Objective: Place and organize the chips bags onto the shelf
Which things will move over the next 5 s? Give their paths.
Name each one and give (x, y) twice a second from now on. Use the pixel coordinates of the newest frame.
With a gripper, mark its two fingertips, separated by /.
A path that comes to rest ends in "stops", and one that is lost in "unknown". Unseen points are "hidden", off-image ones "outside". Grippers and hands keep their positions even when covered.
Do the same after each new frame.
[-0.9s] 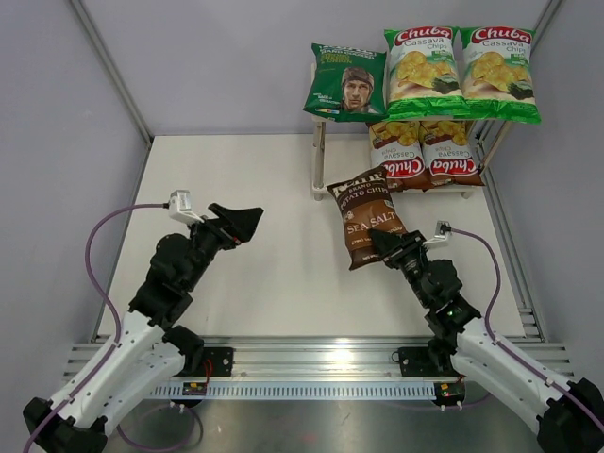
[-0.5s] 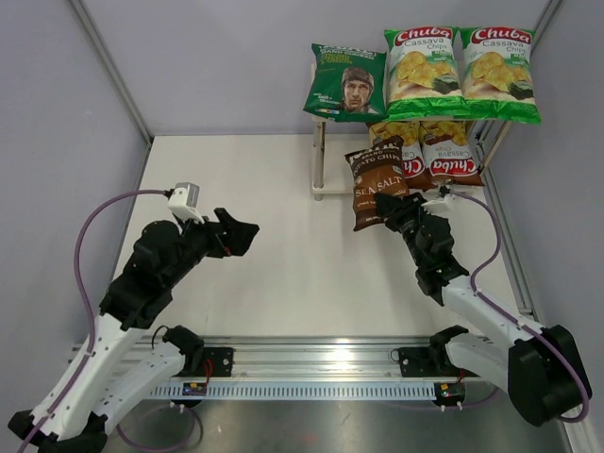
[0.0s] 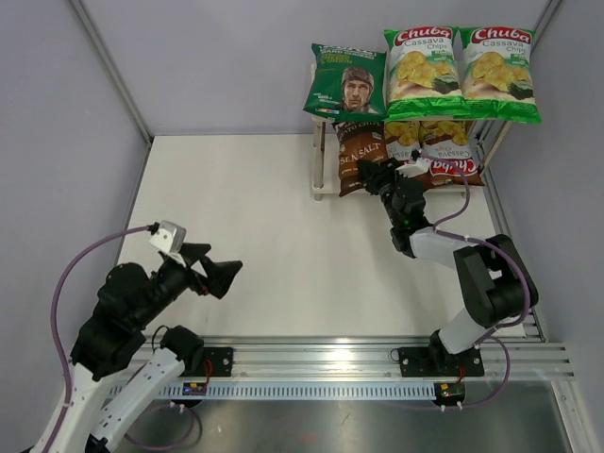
brown sea salt chips bag: (361, 155) (348, 150) (344, 151) (343, 153) (344, 154) stops
robot's left gripper: (211, 245)/(241, 261) (206, 248)/(235, 266) (207, 249)/(236, 267) (207, 249)/(236, 267) (207, 249)/(236, 267) (207, 249)/(236, 267) (203, 245)/(234, 258) (175, 241)/(210, 236) (171, 243)/(207, 238) (167, 244)/(204, 240) (165, 245)/(202, 240)
robot's right gripper: (360, 161)/(364, 163) (345, 151)/(348, 153) (339, 159)/(345, 164) (333, 162)/(348, 175) (344, 171)/(356, 181) (354, 179)/(363, 187) (353, 179)/(372, 195) (372, 187)/(399, 201) (405, 214)/(439, 220) (431, 235)/(470, 238) (431, 238)/(470, 241)

